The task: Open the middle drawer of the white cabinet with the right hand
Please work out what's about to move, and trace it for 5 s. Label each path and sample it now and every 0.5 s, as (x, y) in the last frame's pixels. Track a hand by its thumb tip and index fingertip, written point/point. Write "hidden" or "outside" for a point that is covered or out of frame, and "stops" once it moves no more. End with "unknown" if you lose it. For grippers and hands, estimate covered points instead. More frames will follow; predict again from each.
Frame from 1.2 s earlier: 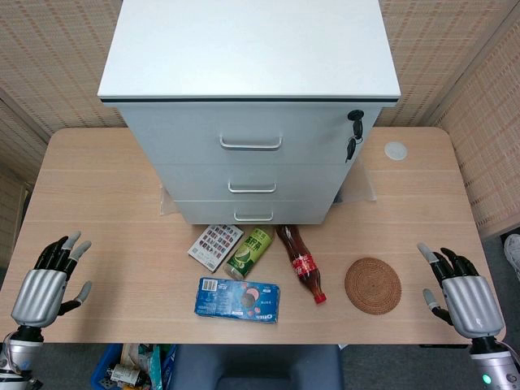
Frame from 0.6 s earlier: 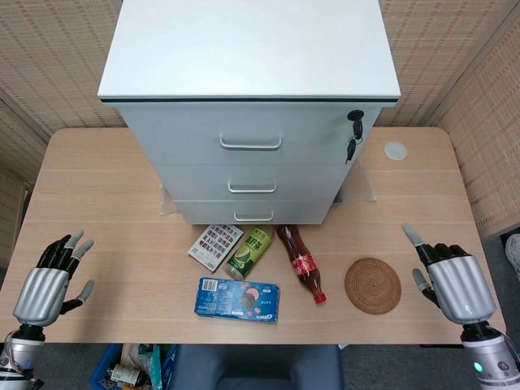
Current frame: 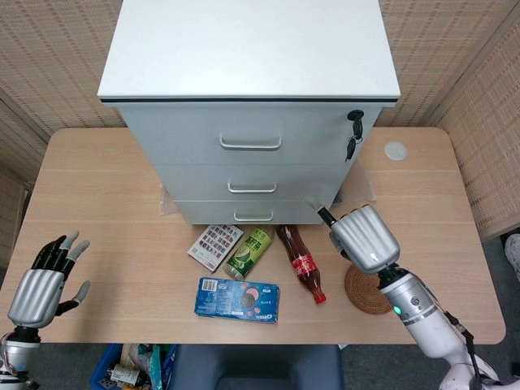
white middle drawer with handle: (252, 183) (252, 183) (252, 183) (252, 184) (252, 189) (252, 196) (252, 202) (251, 207) (251, 214) stops
right robot hand: (331, 235)/(308, 199) (297, 227)/(271, 190) (295, 222)/(271, 186) (293, 224)/(270, 189) (289, 235)/(268, 202) (287, 248)/(267, 217) (286, 259)/(265, 231) (284, 269)/(263, 243) (281, 281)/(258, 258) (301, 281)/(276, 247) (409, 260)/(395, 226)

